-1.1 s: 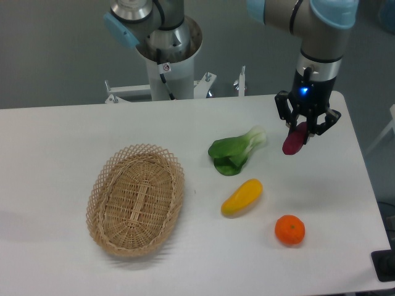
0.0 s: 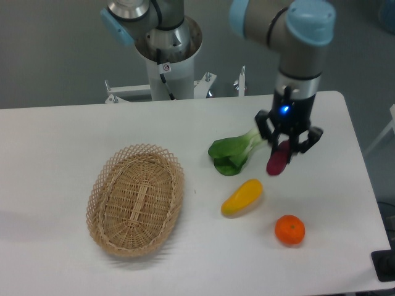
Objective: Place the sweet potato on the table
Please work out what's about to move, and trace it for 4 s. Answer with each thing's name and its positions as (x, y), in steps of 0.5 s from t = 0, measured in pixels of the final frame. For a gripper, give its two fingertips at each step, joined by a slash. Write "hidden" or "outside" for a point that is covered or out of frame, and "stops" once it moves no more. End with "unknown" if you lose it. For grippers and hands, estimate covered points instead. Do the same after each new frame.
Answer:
purple sweet potato: (280, 157) (250, 202) (229, 239) (227, 247) (225, 245) stops
gripper: (282, 157)/(270, 153) (254, 204)/(240, 201) (235, 243)/(223, 239) (233, 252)/(222, 248) (230, 249)/(219, 244) (233, 250)/(215, 243) (247, 247)/(212, 236) (298, 218)/(258, 212) (331, 163)/(293, 151)

